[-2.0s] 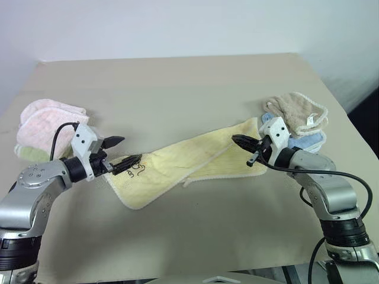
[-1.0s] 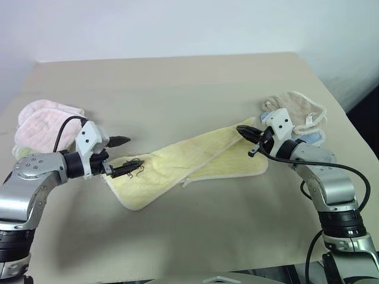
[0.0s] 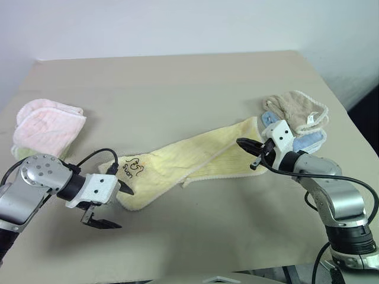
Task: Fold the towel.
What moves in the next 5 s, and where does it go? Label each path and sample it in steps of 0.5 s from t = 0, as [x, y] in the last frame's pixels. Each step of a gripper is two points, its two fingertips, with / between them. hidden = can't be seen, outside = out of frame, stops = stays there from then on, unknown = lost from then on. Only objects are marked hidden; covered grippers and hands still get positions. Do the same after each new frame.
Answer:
yellow towel: [187, 162] [187, 162] [188, 161] [187, 161] [185, 162] [184, 162] [181, 161] [181, 161] [181, 161] [193, 110] [190, 102]
left gripper: [134, 194]/[122, 227] [136, 193]/[126, 222] [135, 192]/[134, 197] [132, 195]/[131, 200] [129, 198]/[129, 202] [127, 201]/[127, 205] [127, 196]/[127, 201] [128, 196]/[128, 201] [128, 196]/[128, 201] [120, 104]/[122, 106] [107, 83]/[109, 85]
right gripper: [236, 141]/[237, 140] [236, 145]/[238, 143] [240, 145]/[241, 143] [242, 136]/[244, 139] [244, 127]/[247, 136] [248, 117]/[251, 133] [240, 113]/[245, 128] [242, 121]/[244, 124] [242, 121]/[244, 124] [262, 84]/[263, 88] [270, 65]/[270, 69]

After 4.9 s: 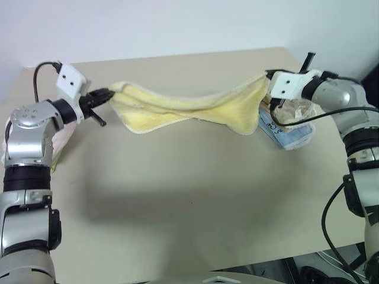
yellow towel: [192, 109] [181, 71] [180, 122] [179, 140] [177, 138] stops
left gripper: [113, 91]/[115, 93] [83, 53]/[86, 56] [86, 124]/[89, 127] [88, 147]/[92, 152] [93, 135]/[102, 145] [93, 123]/[110, 140] [98, 116]/[116, 133] [103, 110]/[122, 126] [104, 113]/[124, 130] [114, 114]/[130, 134] [133, 130]/[142, 155]
right gripper: [265, 71]/[266, 75] [287, 40]/[287, 44] [275, 124]/[275, 123] [265, 148]/[267, 141] [254, 131]/[258, 117] [248, 122]/[257, 97] [250, 117]/[262, 92] [249, 114]/[262, 89] [252, 116]/[264, 91] [252, 127]/[270, 115] [241, 141]/[244, 146]

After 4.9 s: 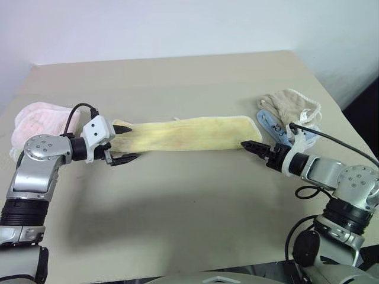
yellow towel: [178, 135] [178, 135] [178, 135] [176, 135] [177, 135] [190, 134] [192, 134] [182, 136] [180, 136] [183, 135] [183, 135]
left gripper: [132, 130]/[142, 154] [136, 131]/[146, 156] [139, 131]/[148, 156] [139, 129]/[149, 154] [141, 129]/[150, 153] [141, 130]/[150, 154] [142, 130]/[152, 154] [144, 130]/[154, 154] [145, 130]/[155, 155] [142, 130]/[154, 153] [132, 134]/[150, 149]
right gripper: [241, 143]/[243, 146] [239, 134]/[246, 146] [242, 131]/[252, 147] [244, 130]/[254, 146] [240, 123]/[249, 139] [262, 122]/[267, 131] [256, 124]/[258, 126] [216, 130]/[219, 130] [190, 136]/[200, 128] [214, 113]/[223, 107] [208, 127]/[211, 124]

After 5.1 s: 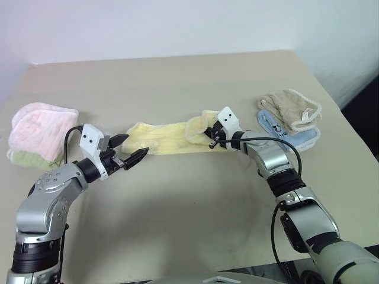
left gripper: [129, 135]/[149, 148] [137, 148]/[141, 155] [145, 145]/[140, 158] [147, 136]/[142, 152] [130, 129]/[131, 133] [183, 123]/[184, 125] [197, 129]/[203, 133] [181, 114]/[201, 124] [180, 117]/[182, 119] [181, 135]/[182, 137] [152, 104]/[154, 106]
right gripper: [204, 132]/[207, 130] [211, 128]/[213, 127] [212, 131]/[213, 130] [214, 142]/[216, 141] [222, 147]/[224, 146] [229, 138]/[231, 136] [233, 134]/[234, 133] [232, 128]/[233, 127] [197, 117]/[199, 115] [191, 140]/[193, 138] [207, 123]/[212, 118]

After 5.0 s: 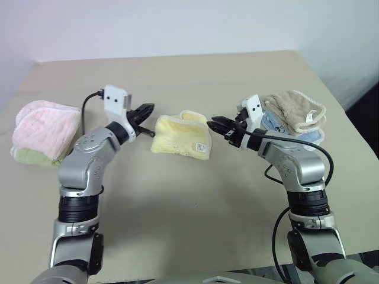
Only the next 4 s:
yellow towel: [182, 135] [182, 135] [178, 135] [175, 134] [184, 123] [272, 100] [298, 100] stops
left gripper: [152, 104]/[154, 106] [147, 119]/[149, 121] [151, 120]/[153, 122] [151, 121]/[153, 123] [153, 123]/[154, 125] [158, 124]/[160, 125] [163, 124]/[164, 126] [163, 125]/[165, 126] [159, 131]/[160, 133]
right gripper: [207, 123]/[212, 118] [202, 134]/[204, 136] [185, 134]/[188, 137] [183, 131]/[185, 133] [194, 118]/[196, 121] [284, 98]/[286, 101] [287, 109]/[295, 108] [263, 107]/[281, 101] [216, 122]/[237, 107]

